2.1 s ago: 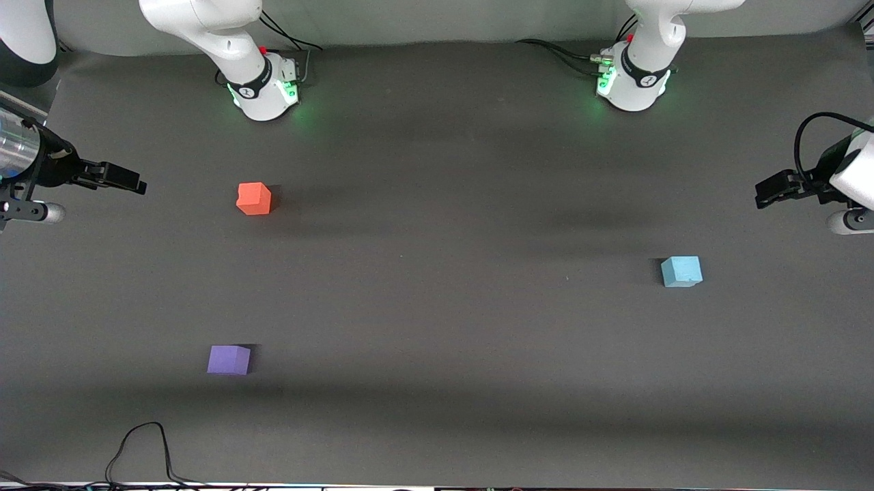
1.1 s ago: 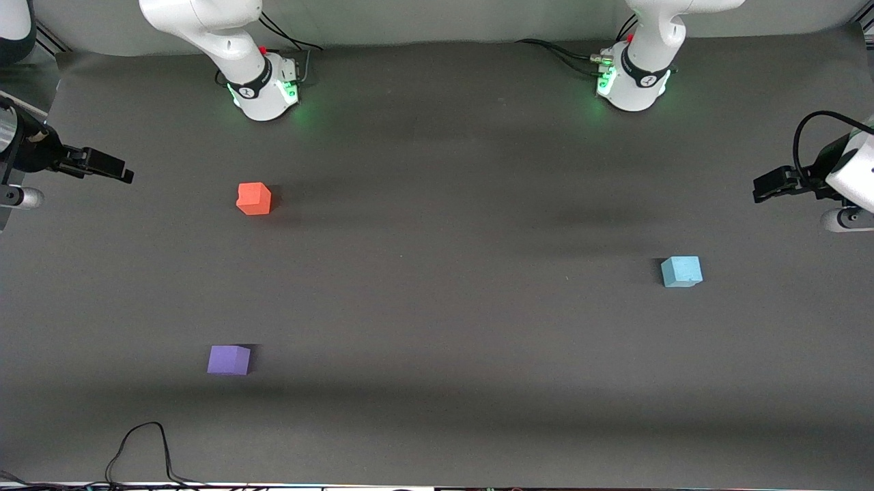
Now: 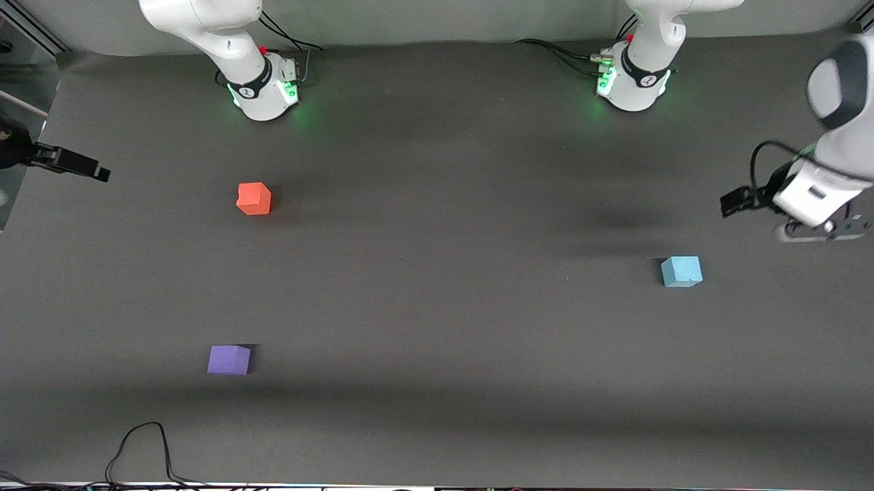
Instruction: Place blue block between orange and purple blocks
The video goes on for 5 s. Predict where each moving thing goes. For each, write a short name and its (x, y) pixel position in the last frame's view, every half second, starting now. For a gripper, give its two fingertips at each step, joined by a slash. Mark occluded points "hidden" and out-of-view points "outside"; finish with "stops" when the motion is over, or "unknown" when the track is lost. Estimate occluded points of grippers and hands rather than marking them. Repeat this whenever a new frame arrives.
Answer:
light blue block: (681, 271) (681, 271) (681, 271) (703, 256) (758, 217) (812, 177) hidden hidden hidden (454, 234) (443, 243)
robot's left gripper: (726, 212)/(774, 208) (690, 264)/(731, 262) (667, 272)/(703, 270) (672, 274)/(696, 272) (711, 254)/(738, 253) (797, 179)/(832, 176) (710, 172)/(745, 168) (514, 171)/(546, 162) (444, 193)/(472, 184) (434, 244)/(456, 238) (429, 246)/(450, 241)
robot's right gripper: (66, 168)/(107, 176) (49, 182)/(94, 189) (60, 192)/(109, 193) (83, 194)/(132, 192) (82, 195)/(131, 191) (83, 193)/(132, 188) (85, 193)/(135, 187) (86, 193)/(136, 187) (88, 193)/(137, 187) (91, 197)/(140, 191) (94, 201)/(143, 195)

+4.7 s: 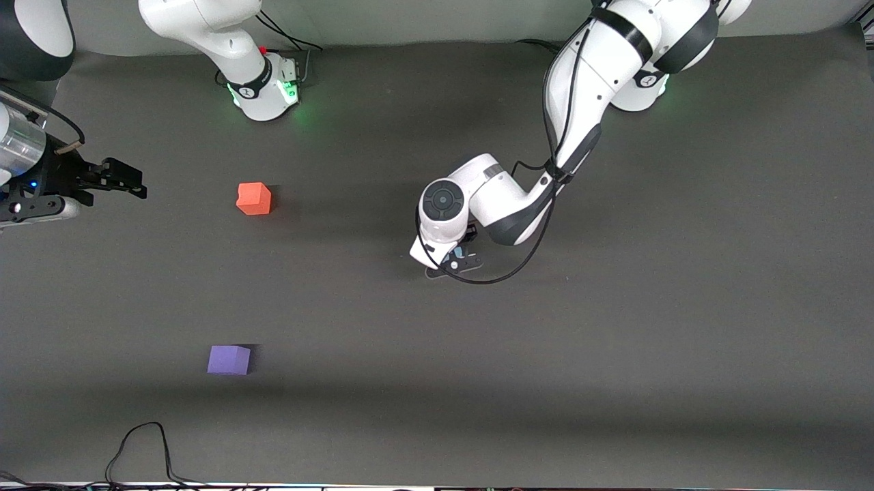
light blue block: (449, 245) (439, 241) (438, 241) (438, 241) (438, 241) hidden hidden hidden hidden (340, 263) (228, 279)
robot's left gripper: (434, 248)/(456, 243) (425, 246)/(450, 240) (455, 263)/(493, 249) (601, 264)/(651, 251) (724, 224)/(782, 216) (761, 203)/(821, 195) (759, 200)/(817, 195) stops
robot's right gripper: (94, 201)/(143, 194) (99, 201)/(148, 195) (141, 207)/(188, 196) (280, 205)/(325, 196) (395, 237)/(436, 230) (430, 252)/(465, 244) (422, 253)/(455, 243) (423, 248)/(448, 239) (413, 249)/(435, 243) (325, 260)/(352, 259) (207, 278)/(236, 276)

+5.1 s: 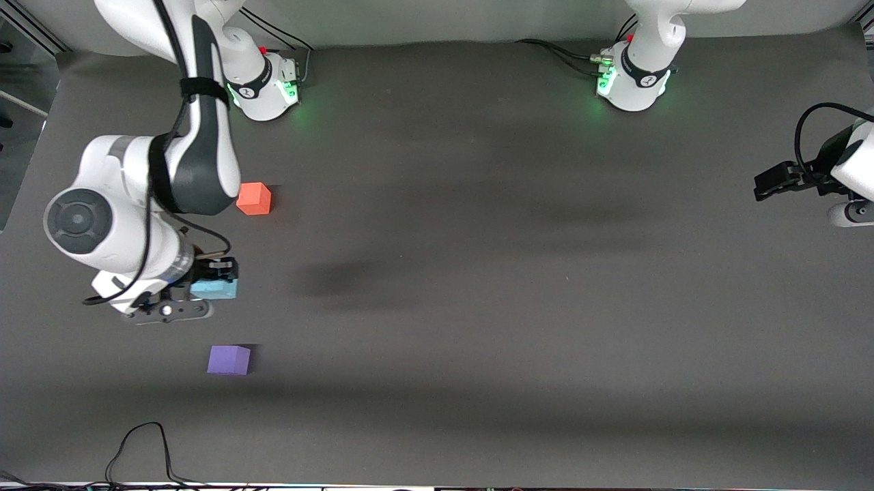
light blue block: (214, 281) (189, 275) (157, 267) (136, 261) (175, 267) (215, 272) (231, 269) (243, 267) stops
robot's right gripper: (199, 280)/(229, 277) (185, 277)/(213, 276) (139, 264)/(167, 266) (119, 258)/(145, 263) (164, 265)/(187, 268) (203, 271)/(225, 273) (219, 266)/(240, 266) (229, 268)/(250, 267) (227, 269)/(260, 267) (173, 252)/(211, 248) (76, 198)/(121, 197)

